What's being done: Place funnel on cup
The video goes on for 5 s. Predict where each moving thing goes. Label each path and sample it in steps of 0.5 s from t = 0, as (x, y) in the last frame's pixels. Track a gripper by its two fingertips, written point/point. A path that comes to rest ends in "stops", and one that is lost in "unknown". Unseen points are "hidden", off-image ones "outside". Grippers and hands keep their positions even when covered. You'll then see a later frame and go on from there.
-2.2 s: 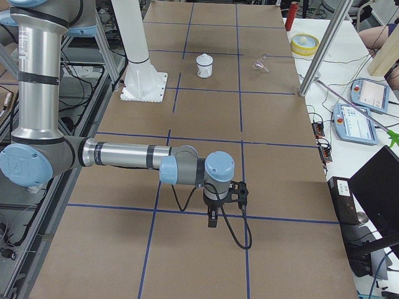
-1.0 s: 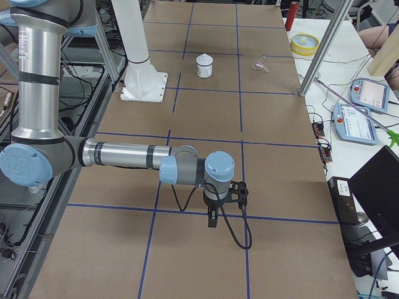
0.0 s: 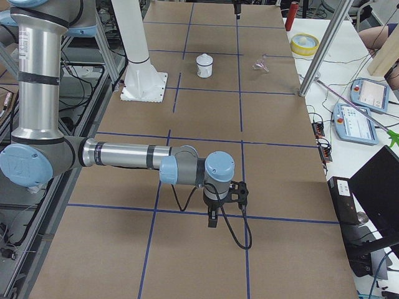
white lid with knob: (204, 59) (204, 59) (204, 59) (204, 59) (205, 58) (205, 55) (206, 51) (208, 46) (212, 41) (212, 45) (211, 50)
robot's left gripper: (234, 17)/(236, 22) (222, 38)/(226, 44) (211, 48)/(213, 55) (206, 53)/(208, 59) (204, 55)/(205, 61) (203, 57)/(204, 60) (203, 55)/(204, 58) (210, 38)/(211, 41) (211, 40)/(212, 43) (211, 51)/(213, 53) (209, 51)/(211, 54)

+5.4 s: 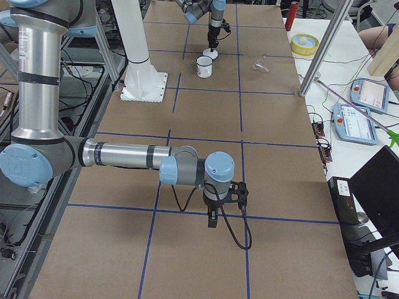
robot's left gripper: (208, 52)/(209, 54) (204, 54)/(205, 56) (203, 50)/(206, 55) (214, 42)/(219, 48) (231, 38)/(238, 41) (245, 41)/(255, 39) (252, 48)/(262, 43) (252, 55)/(262, 50) (257, 58)/(267, 53) (260, 60)/(268, 55) (262, 60)/(268, 57)

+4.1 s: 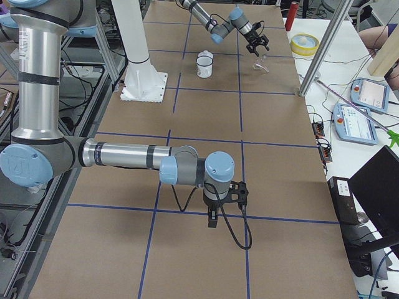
clear funnel: (261, 64) (261, 63) (261, 63) (262, 64) (256, 58) (247, 51) (237, 46) (217, 47) (209, 50) (204, 54) (203, 57)
robot's left gripper: (258, 58)/(267, 53) (260, 60)/(268, 55) (263, 60)/(267, 57) (265, 59)/(266, 59) (269, 53)/(269, 53) (260, 46)/(260, 46) (236, 43)/(237, 43) (219, 47)/(220, 48) (212, 54)/(213, 54) (207, 60)/(208, 60) (208, 62)/(208, 62)

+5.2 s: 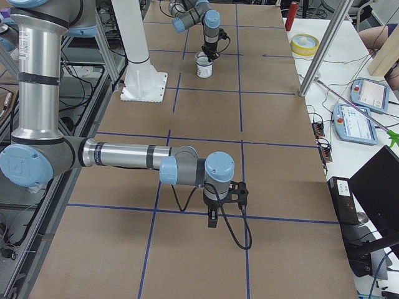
robot's left gripper: (208, 63)/(209, 63) (209, 63)/(209, 64) (207, 62)/(211, 65) (209, 51)/(218, 58) (223, 36)/(228, 43) (236, 12)/(236, 19) outside outside outside outside outside

